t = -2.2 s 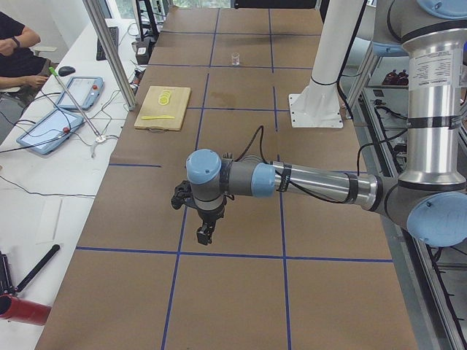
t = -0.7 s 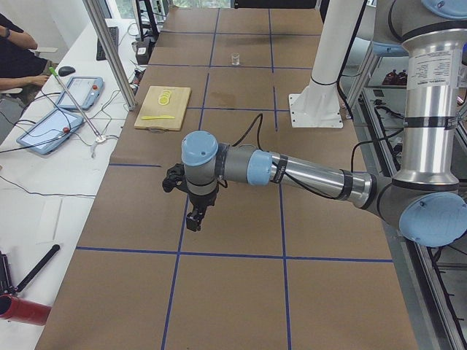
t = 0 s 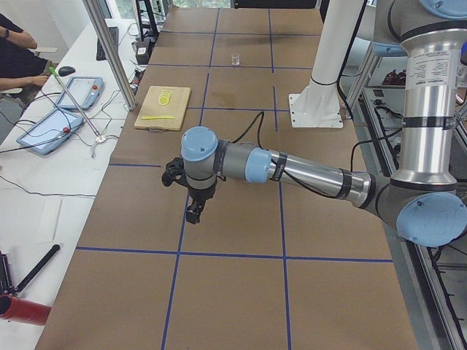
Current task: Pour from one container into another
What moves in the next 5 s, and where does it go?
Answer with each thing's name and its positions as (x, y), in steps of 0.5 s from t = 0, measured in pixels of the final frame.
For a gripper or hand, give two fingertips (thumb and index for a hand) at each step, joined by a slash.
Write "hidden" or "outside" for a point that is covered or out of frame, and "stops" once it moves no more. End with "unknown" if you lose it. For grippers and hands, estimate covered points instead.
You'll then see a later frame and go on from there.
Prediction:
hand on the right: (44, 77)/(49, 79) (44, 77)/(49, 79) (39, 77)/(44, 80) (24, 78)/(28, 84) (9, 79)/(12, 87) stops
robot's left gripper: (196, 219)/(208, 197) (191, 199)/(201, 178) (197, 168)/(206, 149) (211, 159)/(218, 142) (219, 158)/(222, 141) (228, 156)/(230, 139) (233, 163)/(235, 148) (235, 170)/(237, 154) (234, 171)/(236, 156) (233, 172)/(235, 158) (228, 175)/(230, 161)

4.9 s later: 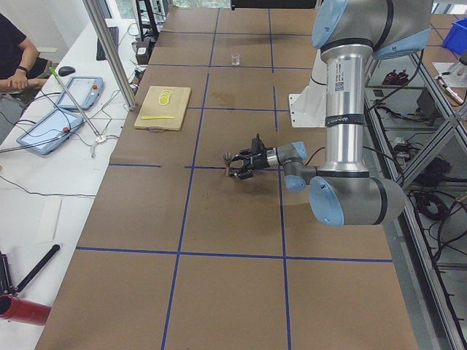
steel jigger: (228, 165) (228, 165) (228, 165) (228, 164) (227, 162) (226, 155) (224, 136) (223, 129) (222, 125) stops
robot's left gripper: (229, 175)/(231, 161) (226, 174)/(228, 162) (225, 174)/(226, 164) (225, 172)/(226, 165) (224, 168)/(225, 164) (223, 160)/(224, 157) (221, 139)/(222, 136) (219, 132)/(220, 129) (218, 130)/(219, 126) stops
robot's right gripper: (233, 12)/(232, 7) (233, 12)/(232, 7) (233, 12)/(232, 6) (233, 12)/(232, 6) (232, 12)/(231, 6) (232, 12)/(230, 6) (231, 23)/(230, 20) (234, 40)/(234, 37) (242, 51)/(240, 45) (245, 56)/(243, 49) (243, 62)/(242, 54)

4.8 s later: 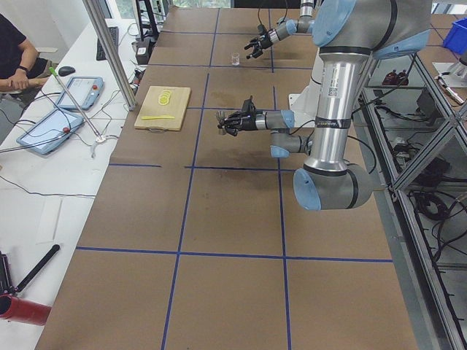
hand on the left: (20, 81)/(26, 85) (20, 81)/(26, 85) (20, 81)/(26, 85) (20, 81)/(26, 85) (20, 81)/(26, 85) (20, 81)/(26, 85) (20, 81)/(26, 85) (21, 81)/(26, 85) (21, 81)/(26, 85) (22, 81)/(27, 85) (39, 75)/(42, 79)
hand on the right: (8, 80)/(13, 89) (8, 80)/(13, 89) (8, 80)/(13, 89) (8, 80)/(13, 89) (8, 80)/(13, 89) (8, 80)/(13, 89) (8, 80)/(13, 89) (8, 80)/(13, 89) (8, 80)/(14, 89) (9, 80)/(15, 89) (32, 72)/(37, 78)
robot's right gripper: (245, 60)/(243, 52) (243, 63)/(242, 54) (242, 62)/(241, 54) (239, 62)/(238, 54) (235, 64)/(235, 56) (234, 64)/(234, 56) (234, 64)/(234, 57) (234, 64)/(233, 58) (233, 65)/(233, 58) (232, 64)/(232, 60) (229, 62)/(228, 58)

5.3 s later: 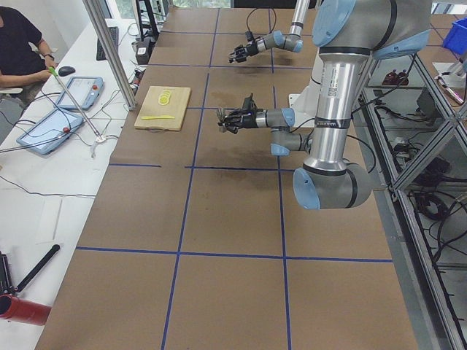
steel jigger: (222, 120) (224, 107) (225, 99) (225, 93) (228, 89) (228, 87) stops
small clear glass cup: (232, 57) (229, 56) (228, 56) stops
hand on the left: (50, 71)/(53, 74) (52, 53)/(59, 60) (54, 53)/(61, 59) (55, 65)/(60, 67) (55, 66)/(60, 68) (55, 66)/(60, 68) (56, 62)/(61, 65) stops
hand on the right: (47, 66)/(53, 71) (51, 59)/(57, 63) (53, 57)/(59, 62) (54, 60)/(60, 63) (55, 59)/(62, 62) (54, 60)/(59, 64) stops
robot's left gripper: (219, 119)/(220, 116) (222, 109)/(223, 107) (223, 103)/(224, 101) (223, 95)/(225, 93) (226, 92)/(227, 90) stops
robot's right gripper: (226, 61)/(225, 57) (223, 63)/(222, 57) (223, 60)/(222, 54) (223, 60)/(222, 54) stops

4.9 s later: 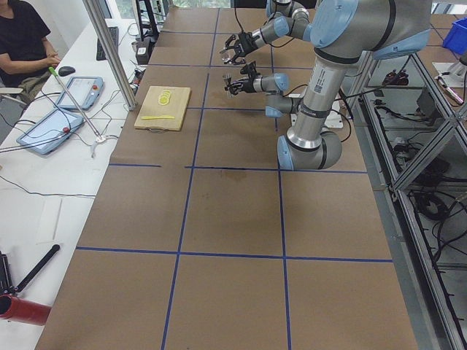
steel jigger: (228, 85) (228, 85) (228, 85) (228, 85) (228, 85) (228, 84) (228, 84) (227, 82) (226, 77) (224, 90) (223, 107)
small clear glass cup: (225, 55) (225, 56) (225, 56) (225, 57) (225, 57) (225, 56) (225, 56) (225, 55) (226, 55) (229, 50) (232, 45)
robot's left gripper: (226, 89)/(227, 87) (226, 89)/(228, 87) (226, 89)/(228, 87) (226, 89)/(228, 87) (226, 89)/(228, 87) (226, 88)/(228, 87) (226, 88)/(228, 86) (226, 86)/(228, 84) (223, 81)/(225, 79) (221, 87)/(223, 85) (220, 109)/(222, 106)
robot's right gripper: (222, 63)/(218, 54) (222, 63)/(218, 54) (222, 63)/(218, 54) (222, 63)/(218, 54) (222, 62)/(217, 53) (222, 62)/(217, 53) (221, 62)/(217, 53) (221, 62)/(217, 53) (222, 59)/(220, 52) (225, 51)/(225, 45) (228, 49)/(227, 44)

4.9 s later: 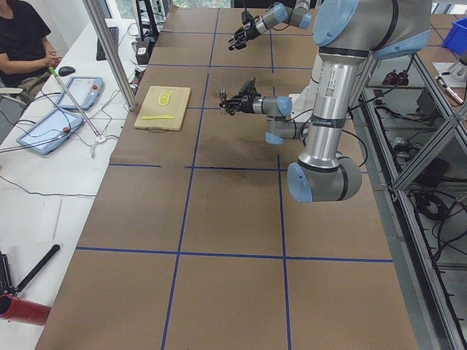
steel jigger: (223, 102) (223, 131) (224, 154) (223, 163) (224, 165) (225, 164) (227, 164) (229, 164) stops
hand on the left: (55, 56)/(61, 61) (55, 56)/(61, 60) (55, 56)/(61, 60) (55, 55)/(61, 60) (43, 36)/(45, 37) (22, 6)/(20, 2) (19, 4)/(17, 0) stops
robot's left gripper: (220, 105)/(222, 102) (221, 133)/(222, 130) (222, 162)/(224, 158) (222, 170)/(223, 166) (221, 169)/(223, 166) (223, 168)/(224, 164) (226, 167)/(227, 163) stops

